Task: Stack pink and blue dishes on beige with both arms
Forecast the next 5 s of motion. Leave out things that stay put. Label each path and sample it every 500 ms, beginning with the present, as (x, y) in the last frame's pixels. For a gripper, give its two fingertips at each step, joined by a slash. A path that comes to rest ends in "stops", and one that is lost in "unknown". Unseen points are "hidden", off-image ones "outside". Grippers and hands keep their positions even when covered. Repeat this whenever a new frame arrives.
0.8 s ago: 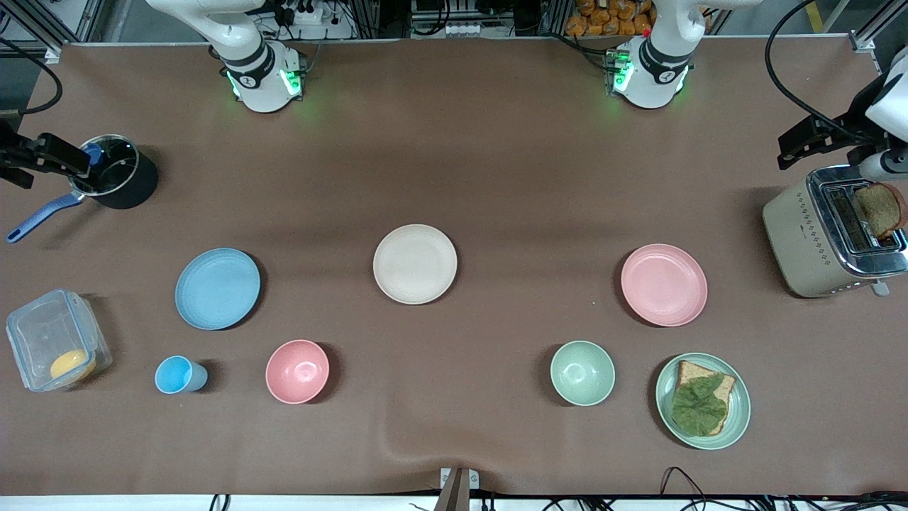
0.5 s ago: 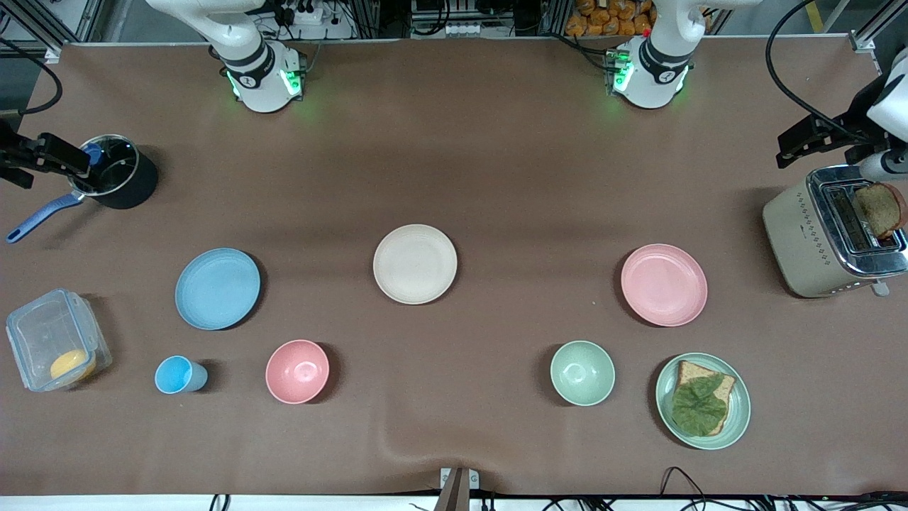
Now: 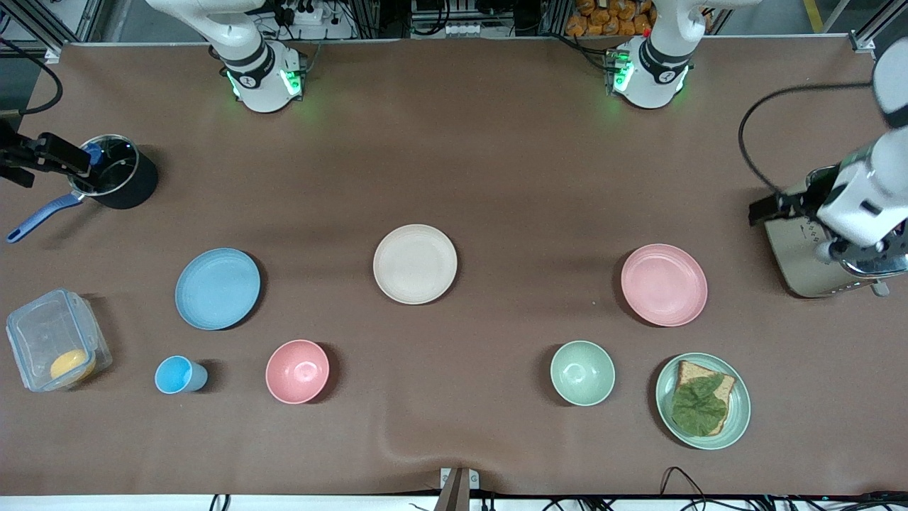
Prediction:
pink plate: (664, 284) (664, 284) (664, 284) (664, 284) (664, 285) (650, 284) (599, 277) (526, 267) (472, 262) (437, 261) (427, 261)
blue plate: (217, 288) (217, 288) (217, 288) (217, 288) (217, 288) (217, 288) (223, 289) (227, 290) (225, 278) (233, 261) (271, 248)
robot's left gripper: (754, 219)/(808, 214) (726, 269)/(769, 262) (692, 274)/(727, 267) (690, 276)/(715, 271) (698, 277)/(705, 276) (691, 278)/(693, 278) (644, 270)/(646, 269) (566, 251)/(568, 250) (501, 244)/(503, 243) (467, 240)/(469, 239) (454, 238)/(456, 237)
robot's right gripper: (36, 182)/(95, 181) (40, 184)/(98, 183) (114, 247)/(160, 248) (135, 273)/(173, 276) (164, 276)/(199, 280) (172, 278)/(204, 282) (191, 281)/(196, 282) (191, 283)/(193, 283) (182, 276)/(183, 276) (186, 257)/(188, 257) (242, 254)/(243, 254)

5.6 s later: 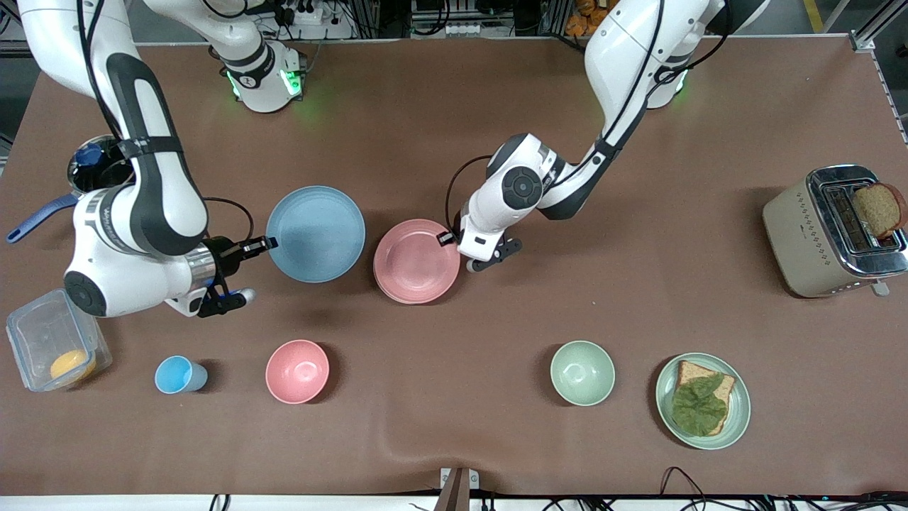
blue plate: (315, 234) (329, 238) (343, 242) (380, 255) (405, 263) (411, 264) stops
robot's left gripper: (449, 240)/(450, 239) (441, 243)/(452, 237) (450, 266)/(483, 251) (552, 281)/(594, 267) (653, 254)/(702, 242) (700, 200)/(753, 186) (722, 180)/(780, 172) (756, 151)/(817, 146) (763, 149)/(824, 143) (767, 147)/(829, 140) (762, 141)/(821, 135)
robot's right gripper: (273, 241)/(275, 241) (285, 245)/(286, 244) (302, 248)/(303, 248) (338, 257)/(340, 257) (366, 264)/(367, 263) (374, 259)/(378, 259) (343, 264)/(371, 262) (221, 244)/(261, 240) (108, 213)/(161, 205) (87, 201)/(144, 192) (78, 200)/(134, 193)

